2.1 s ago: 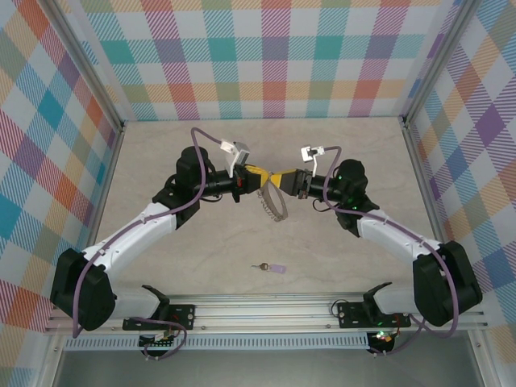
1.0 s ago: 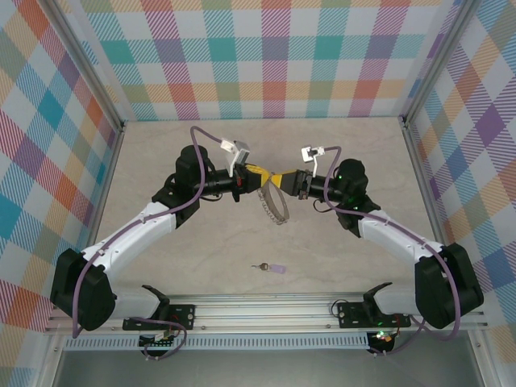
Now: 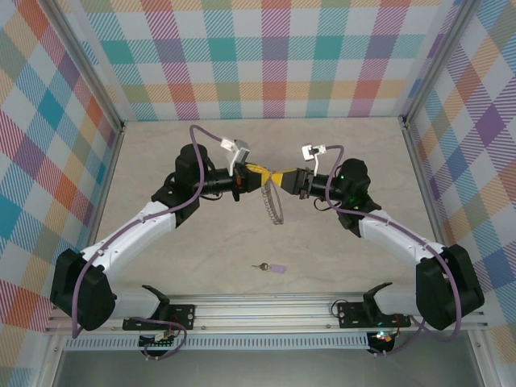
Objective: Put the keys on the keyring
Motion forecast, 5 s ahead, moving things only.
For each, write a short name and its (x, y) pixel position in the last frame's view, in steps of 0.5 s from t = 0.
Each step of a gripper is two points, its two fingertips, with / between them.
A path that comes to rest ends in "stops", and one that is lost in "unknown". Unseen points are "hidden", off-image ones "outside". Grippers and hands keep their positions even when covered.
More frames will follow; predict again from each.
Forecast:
large metal keyring with small rings: (272, 199) (268, 196) (272, 202) (276, 198) (273, 190) (272, 188) (273, 190) (275, 197) (282, 200) (280, 203) (282, 204)
robot's left gripper: (269, 174)/(269, 174) (268, 173)/(268, 174) (253, 167)/(262, 173) (262, 171)/(265, 174) (266, 168)/(268, 170) (269, 169)/(271, 171) (271, 170)/(273, 171) (273, 171)/(273, 171) (275, 175)/(275, 175) (279, 183)/(279, 183) (281, 183)/(281, 183)
robot's right gripper: (272, 177)/(273, 176) (271, 177)/(272, 177) (277, 177)/(277, 176) (276, 174)/(276, 174) (276, 171)/(276, 171) (275, 171)/(275, 171) (275, 171)/(275, 171) (275, 171)/(276, 169) (299, 172)/(302, 168) (292, 179)/(293, 175) (285, 181)/(286, 178)

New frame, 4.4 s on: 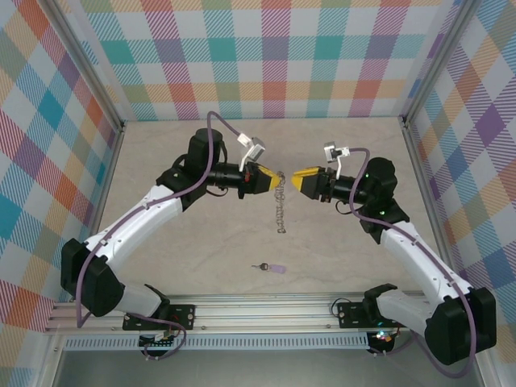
large metal keyring with small rings: (280, 202) (282, 204) (284, 205) (284, 207) (280, 208) (283, 196) (275, 193) (276, 196) (279, 192) stops
robot's left gripper: (279, 181)/(279, 181) (280, 183)/(280, 183) (281, 185)/(281, 185) (281, 183)/(281, 184) (280, 180)/(281, 182) (266, 169)/(270, 173) (275, 168)/(277, 171) (275, 167)/(277, 170) (272, 167)/(275, 170) (275, 168)/(278, 171) (278, 168)/(280, 170)
robot's right gripper: (292, 179)/(294, 175) (286, 181)/(287, 178) (286, 180)/(287, 177) (284, 181)/(285, 179) (285, 179)/(285, 179) (288, 172)/(288, 172) (283, 166)/(283, 166) stops

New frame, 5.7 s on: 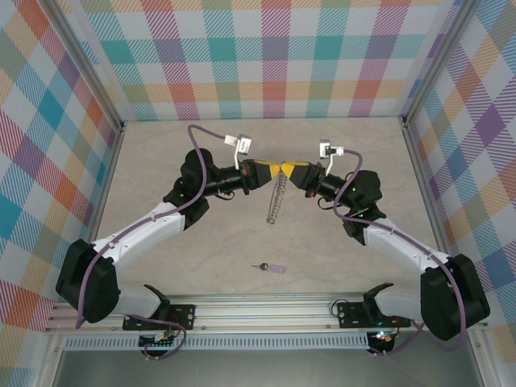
large metal keyring with small rings: (277, 194) (273, 196) (270, 198) (266, 200) (268, 200) (272, 200) (276, 197) stops
robot's left gripper: (279, 168)/(279, 168) (275, 172)/(275, 172) (265, 175)/(265, 175) (265, 176)/(265, 176) (267, 177)/(267, 178) (274, 177)/(274, 177) (274, 169)/(274, 169) stops
robot's right gripper: (283, 166)/(283, 166) (295, 165)/(299, 161) (314, 196)/(323, 197) (315, 216)/(325, 220) (315, 219)/(326, 222) (314, 222)/(325, 225) (310, 224)/(320, 226) (304, 185)/(309, 184) (297, 169)/(297, 166) (287, 173)/(287, 169) (281, 174)/(280, 171)

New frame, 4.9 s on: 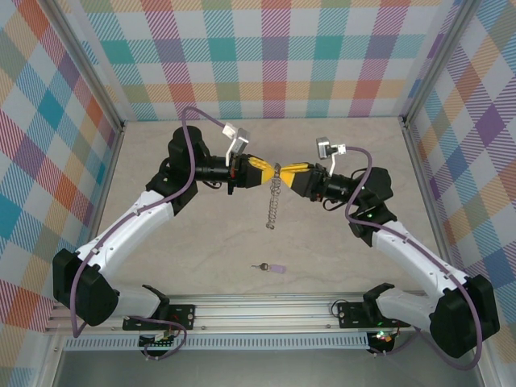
large metal keyring with small rings: (274, 196) (274, 197) (273, 199) (274, 190) (274, 179) (275, 183) (274, 182) (274, 181) (274, 183) (273, 186) (271, 187)
robot's left gripper: (273, 172)/(273, 172) (273, 171)/(273, 171) (273, 169)/(273, 170) (262, 155)/(264, 161) (267, 155)/(268, 159) (270, 156)/(271, 159) (274, 156)/(275, 159) (275, 155)/(276, 156) (275, 154)/(276, 154) (276, 155)/(276, 155) (269, 159)/(269, 159)
robot's right gripper: (281, 174)/(281, 171) (279, 173)/(278, 170) (277, 171)/(277, 171) (281, 165)/(281, 165) (279, 155)/(279, 154) (280, 153)/(280, 153) (280, 153)/(280, 153) (280, 153)/(280, 153) (280, 153)/(280, 153) (280, 154)/(280, 152) (312, 176)/(317, 171)

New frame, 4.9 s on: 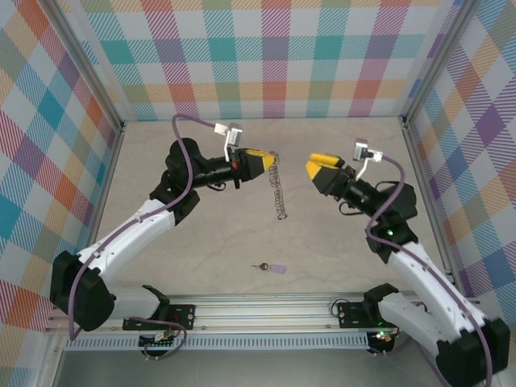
large metal keyring with small rings: (277, 185) (263, 189) (259, 187) (251, 182) (247, 181) (244, 180) (243, 180) (240, 178) (239, 178) (238, 177) (233, 180)
key with purple tag: (269, 268) (269, 268) (269, 268) (269, 268) hidden hidden hidden (271, 257) stops
robot's left gripper: (273, 159)/(273, 159) (259, 162)/(259, 162) (248, 156)/(248, 157) (239, 156)/(239, 156) (236, 154)/(236, 154) (235, 153)/(235, 153) (234, 153)/(234, 153) (230, 151)/(230, 151) (229, 151)/(229, 151) (229, 149)/(229, 149) (225, 153)/(225, 153)
robot's right gripper: (307, 163)/(310, 156) (298, 226)/(306, 228) (275, 264)/(286, 262) (265, 270)/(275, 267) (263, 268)/(269, 266) (263, 264)/(267, 263) (265, 254)/(276, 251) (274, 237)/(301, 230) (281, 234)/(309, 227) (279, 253)/(301, 243) (274, 266)/(289, 255)

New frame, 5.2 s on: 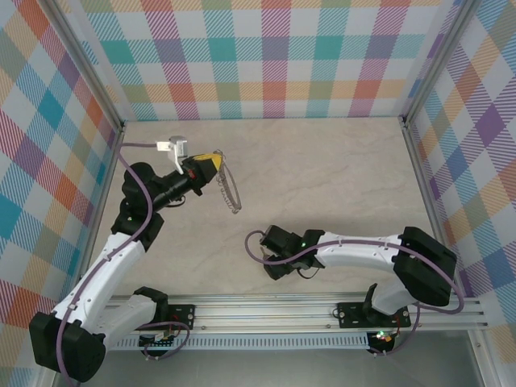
large metal keyring with small rings: (229, 182) (225, 180) (223, 178) (222, 177) (223, 177) (223, 176) (223, 176) (245, 188) (262, 197) (268, 201) (275, 205)
key with purple tag: (271, 257) hidden hidden hidden hidden hidden (281, 241) (291, 220) (296, 207) (294, 204) (292, 202)
robot's left gripper: (218, 156)/(219, 156) (215, 154)/(215, 154) (212, 152)/(212, 152) (212, 151)/(212, 151) (213, 150)/(213, 150) (212, 149)/(213, 150) (213, 150)/(213, 150) (232, 160)/(232, 160) (261, 181)/(261, 181) (273, 188)/(273, 188) (276, 186)/(276, 187)
robot's right gripper: (271, 269)/(284, 259) (262, 266)/(273, 256) (260, 269)/(271, 257) (265, 262)/(272, 254) (267, 253)/(268, 252) (268, 241)/(269, 241) (280, 238)/(281, 237) (291, 213)/(291, 213) (299, 202)/(300, 202) (295, 198)/(295, 198) (293, 196)/(294, 196)

